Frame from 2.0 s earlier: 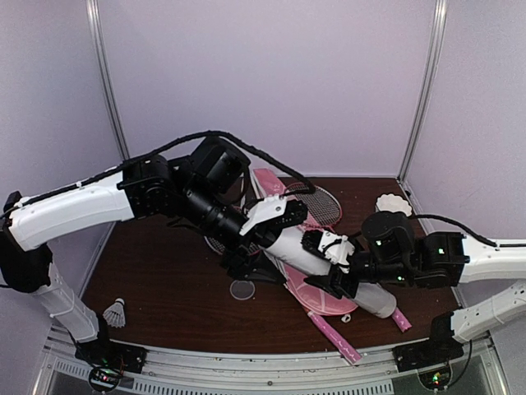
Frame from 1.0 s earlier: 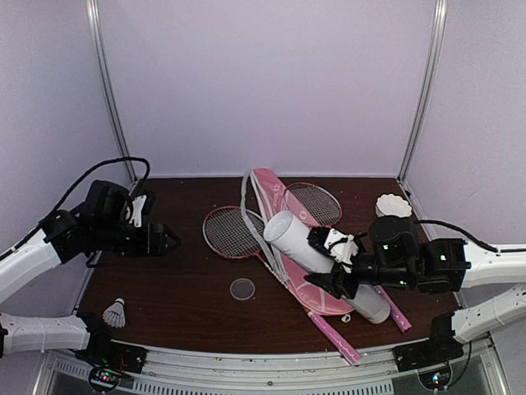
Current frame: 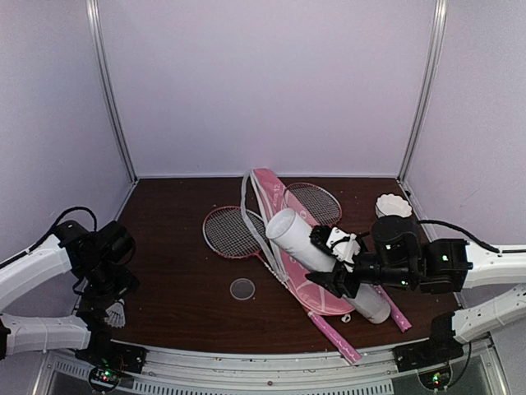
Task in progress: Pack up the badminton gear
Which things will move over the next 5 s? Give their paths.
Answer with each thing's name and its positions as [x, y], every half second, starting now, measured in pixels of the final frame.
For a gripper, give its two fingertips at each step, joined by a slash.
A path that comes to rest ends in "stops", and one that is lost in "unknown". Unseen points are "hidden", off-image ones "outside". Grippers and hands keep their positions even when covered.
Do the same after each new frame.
white shuttlecock tube: [327, 265] [328, 265] [328, 266] [328, 268] [324, 273] [321, 277] [319, 280] [315, 278] stops
white shuttlecock: [115, 314] [119, 305] [114, 294] [139, 227] [208, 213] [235, 242] [239, 238] [251, 244] [259, 246] [261, 240] hidden
robot's left gripper: [107, 314]/[132, 292] [118, 306]/[128, 296] [119, 296]/[120, 295] [150, 234]/[150, 234] [200, 229]/[200, 229] [228, 258]/[228, 258] [222, 246]/[222, 246] [232, 250]/[232, 250] [242, 245]/[239, 264] [248, 240]/[243, 272] [272, 254]/[266, 282]
robot's right gripper: [307, 276]/[318, 252] [308, 276]/[319, 252] [308, 276]/[319, 252] [308, 278]/[319, 255] [303, 286]/[313, 262] [300, 292]/[307, 267] [298, 296]/[305, 270] [294, 294]/[301, 268] [290, 292]/[298, 267] [291, 288]/[299, 262] [293, 286]/[302, 261]

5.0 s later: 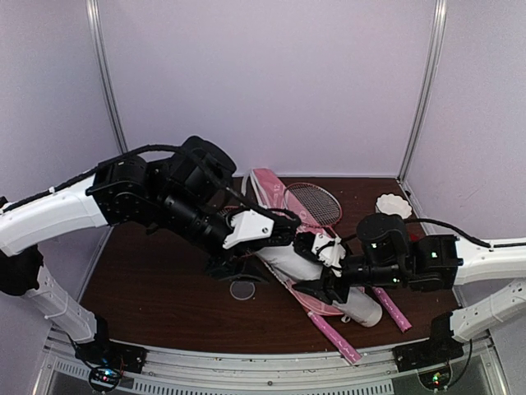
white shuttlecock tube: [314, 275] [315, 271] [320, 263] [329, 261] [339, 265] [341, 267] [340, 268] [339, 268] [335, 268] [328, 267] [321, 267]
clear round tube lid: [242, 289] [242, 289] [242, 289] [242, 289] [242, 289] [242, 288] [242, 287] [241, 274] [239, 249] [249, 242] [259, 235]
robot's left gripper: [274, 255]/[268, 283] [287, 254]/[280, 286] [219, 188]/[225, 217] [207, 258]/[220, 267] [228, 268]/[237, 274] [236, 273]/[243, 278] [236, 278]/[237, 279] [238, 279]/[238, 279] [213, 205]/[213, 205] [243, 211]/[243, 211] [256, 217]/[256, 217]
robot's right gripper: [293, 286]/[302, 261] [295, 286]/[304, 260] [297, 278]/[307, 253] [314, 275]/[326, 251] [320, 277]/[332, 253] [320, 278]/[332, 254] [320, 278]/[332, 254] [319, 279]/[330, 255] [316, 281]/[326, 254] [308, 283]/[315, 255] [305, 284]/[312, 256]

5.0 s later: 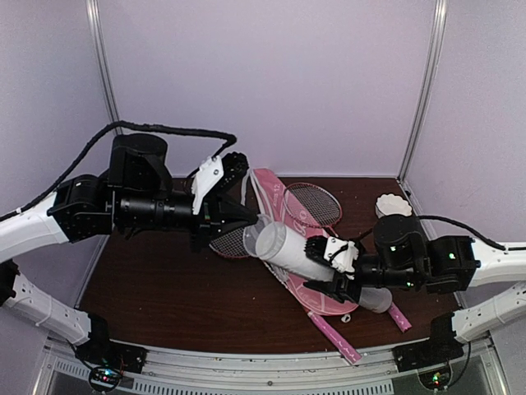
white shuttlecock tube: [321, 267] [321, 267] [321, 267] [323, 268] [327, 272] [328, 277] [325, 256] [322, 221] [320, 195] [314, 196] [292, 199]
clear round tube lid: [258, 235] [264, 237] [267, 241] [269, 244] [272, 249] [271, 264] [282, 219] [320, 144] [358, 95] [359, 98] [337, 109]
robot's left gripper: [256, 218]/[256, 218] [265, 221]/[265, 222] [268, 226]/[269, 227] [269, 220]/[273, 240] [272, 222]/[277, 251] [284, 239]/[285, 269] [253, 196]/[258, 241] [249, 195]/[266, 237] [289, 218]/[301, 252] [295, 218]/[305, 242] [277, 219]/[287, 236]
robot's right gripper: [305, 284]/[312, 256] [304, 284]/[312, 256] [304, 285]/[312, 257] [305, 286]/[313, 258] [309, 287]/[316, 259] [313, 295]/[318, 266] [301, 277]/[310, 248] [311, 197]/[324, 185] [303, 175]/[307, 169] [307, 170]/[308, 165] [305, 175]/[312, 171]

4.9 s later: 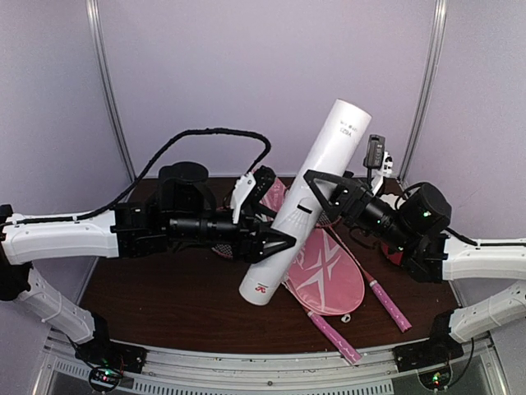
white shuttlecock tube: [305, 202] [206, 184] [175, 193] [183, 194] [182, 199] stops
clear round tube lid: [353, 108] [226, 114] [201, 150] [217, 160] [216, 167] stops
pink racket bag: [302, 245] [302, 245] [302, 245] [302, 245] [302, 245] [302, 245] [302, 245] [302, 245] [299, 242] [295, 239] [284, 229]
robot's left gripper: [283, 220]/[293, 238] [198, 194]/[213, 196] [165, 195]/[180, 198] [175, 194]/[187, 201] [172, 196]/[187, 205] [170, 187]/[189, 199] [160, 158]/[182, 169] [163, 165]/[187, 177] [160, 161]/[186, 173] [164, 162]/[189, 173] [171, 148]/[194, 161]
robot's right gripper: [307, 173]/[312, 167] [311, 177]/[325, 181] [320, 184]/[332, 187] [329, 188]/[342, 191] [320, 203]/[341, 204] [311, 222]/[335, 217] [284, 244]/[308, 235] [263, 241]/[285, 233] [276, 244]/[287, 239] [292, 228]/[293, 228] [301, 201]/[301, 200]

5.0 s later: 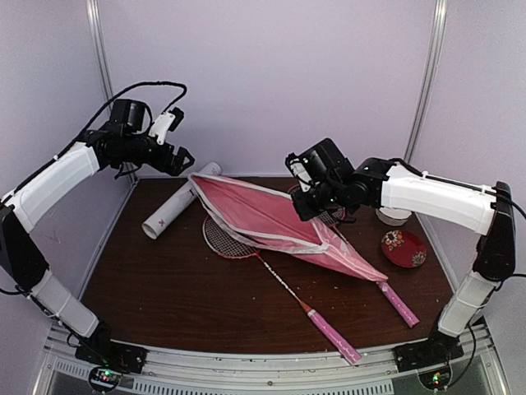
pink racket bag: [284, 228] [292, 237] [260, 291] [263, 284] [263, 289] [263, 291] [238, 258] [207, 224] [198, 221] stops
robot's left gripper: [170, 150]/[194, 162] [201, 139]/[214, 160] [244, 187]/[246, 209] [264, 234]/[265, 251] [267, 235]/[270, 247] [270, 247]/[270, 247] [245, 214]/[245, 214] [195, 160]/[196, 160] [185, 155]/[185, 155] [185, 158]/[185, 158] [185, 160]/[185, 160]
robot's right gripper: [300, 202]/[300, 202] [314, 198]/[315, 198] [303, 226]/[304, 225] [301, 232]/[301, 231] [300, 233]/[300, 232] [299, 232]/[300, 229] [329, 212]/[351, 184] [305, 239]/[322, 228] [272, 259]/[284, 251] [261, 270]/[271, 264] [271, 269]/[272, 268]

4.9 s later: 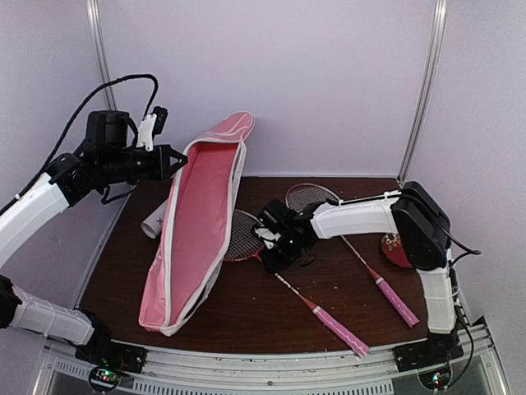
pink racket bag: [197, 224] [209, 226] [220, 238] [248, 264] [249, 269] [250, 273] [248, 272] [246, 270] [246, 270] [246, 270] [248, 276]
pink-handled badminton racket: [280, 279] [312, 268] [344, 269] [342, 292] [316, 292] [292, 290] [283, 289] [284, 290] [284, 290] [280, 289] [274, 285]
robot's left gripper: [185, 159]/[185, 159] [187, 159]/[187, 159] [215, 175]/[215, 175] [245, 206]/[246, 206] [258, 218]/[258, 218] [267, 235]/[267, 235] [264, 242]/[264, 242] [261, 241]/[262, 241] [260, 241]/[261, 241] [261, 241]/[261, 241] [263, 244]/[263, 244]
robot's right gripper: [269, 268]/[270, 268] [293, 237]/[295, 237] [342, 254]/[343, 253] [338, 283]/[339, 282] [311, 295]/[312, 294] [285, 276]/[287, 276] [265, 252]/[283, 251] [309, 303]/[328, 288] [300, 337]/[318, 329] [288, 337]/[297, 335] [283, 323]/[289, 323]

